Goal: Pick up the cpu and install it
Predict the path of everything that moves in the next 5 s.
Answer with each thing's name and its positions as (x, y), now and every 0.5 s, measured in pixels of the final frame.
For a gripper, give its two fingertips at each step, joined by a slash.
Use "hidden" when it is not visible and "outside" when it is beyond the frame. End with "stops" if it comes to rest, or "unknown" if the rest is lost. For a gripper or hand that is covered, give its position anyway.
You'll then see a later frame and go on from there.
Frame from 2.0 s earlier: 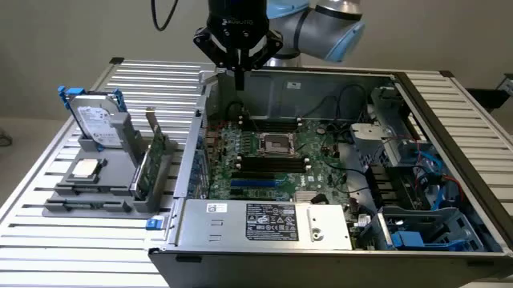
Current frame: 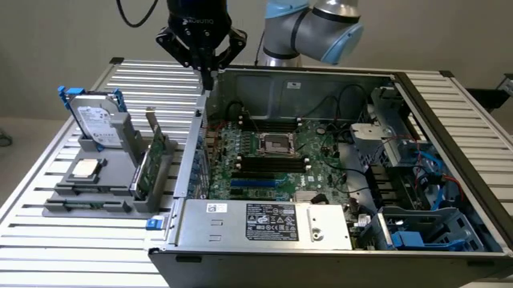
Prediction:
gripper: (208, 88)/(208, 88) (195, 88)/(195, 88) (181, 88)/(181, 88) (167, 88)/(166, 88) (152, 88)/(152, 88) (138, 89)/(138, 89) (125, 91)/(124, 91) (112, 93)/(112, 93) (99, 95)/(99, 95) (87, 98)/(87, 98) (76, 101)/(75, 101)

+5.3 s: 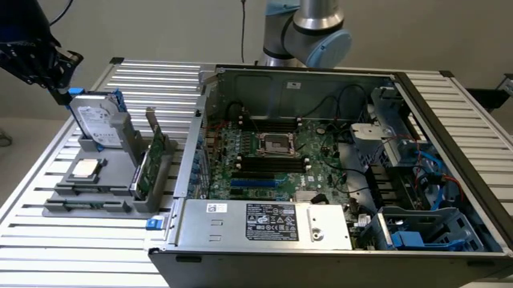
gripper: (69, 103)/(68, 103) (61, 105)/(61, 105) (61, 105)/(61, 105) (61, 105)/(61, 105) (62, 105)/(60, 105) (67, 105)/(55, 104) (70, 109)/(55, 108) (73, 113)/(54, 112) (77, 117)/(52, 115) (79, 121)/(54, 120) (80, 126)/(55, 125)

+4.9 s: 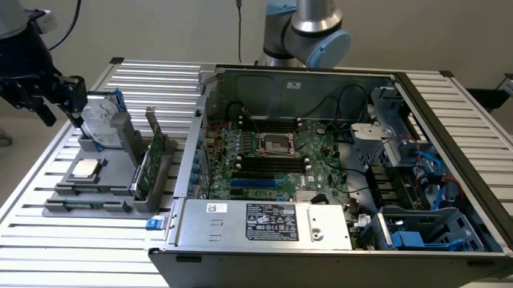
gripper: (80, 125)/(55, 124) (80, 131)/(55, 130) (81, 137)/(56, 136) (82, 142)/(57, 141) (84, 145)/(58, 145) (88, 148)/(58, 148) (90, 151)/(61, 152) (92, 154)/(64, 155) (94, 157)/(66, 158) (96, 160)/(68, 160) (97, 161)/(69, 162)

